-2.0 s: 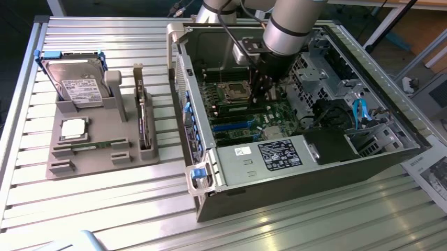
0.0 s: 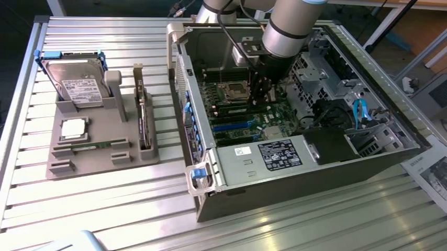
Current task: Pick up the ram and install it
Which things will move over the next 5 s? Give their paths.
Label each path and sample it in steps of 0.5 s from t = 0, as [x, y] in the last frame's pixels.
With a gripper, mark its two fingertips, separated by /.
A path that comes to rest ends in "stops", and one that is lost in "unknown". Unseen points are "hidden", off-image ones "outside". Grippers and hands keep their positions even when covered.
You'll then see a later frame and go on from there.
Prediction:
gripper: [246, 139]/[246, 142] [246, 139]/[246, 142] [246, 139]/[246, 142] [246, 139]/[246, 142] [246, 138]/[247, 141] [247, 135]/[247, 138] [248, 133]/[248, 136] [248, 129]/[249, 132] [249, 126]/[249, 129] [250, 122]/[251, 124] [251, 117]/[252, 120]

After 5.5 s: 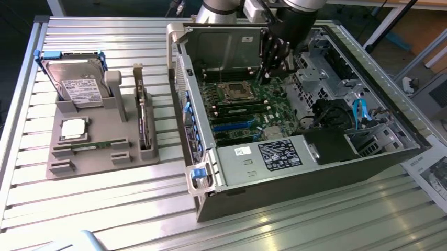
gripper: [253, 112]/[253, 115] [254, 108]/[254, 110] [254, 104]/[255, 107] [255, 102]/[255, 104] [256, 97]/[257, 100] stops

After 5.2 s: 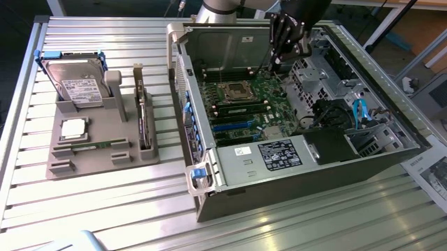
gripper: [261, 99]/[261, 99] [267, 99]/[267, 99] [272, 100]/[272, 100] [275, 100]/[275, 100] [275, 102]/[275, 102] [273, 107]/[273, 107] [272, 111]/[272, 112] [270, 116]/[270, 116] [269, 121]/[269, 121] [268, 124]/[268, 124] [267, 127]/[267, 127]

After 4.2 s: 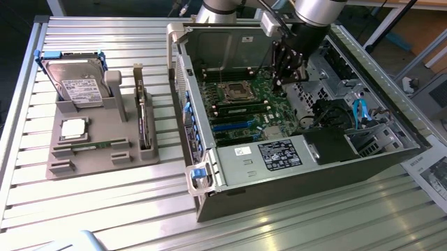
gripper: [269, 122]/[269, 123] [268, 125]/[268, 125] [267, 128]/[267, 128] [266, 132]/[266, 132] [265, 136]/[265, 136] stops

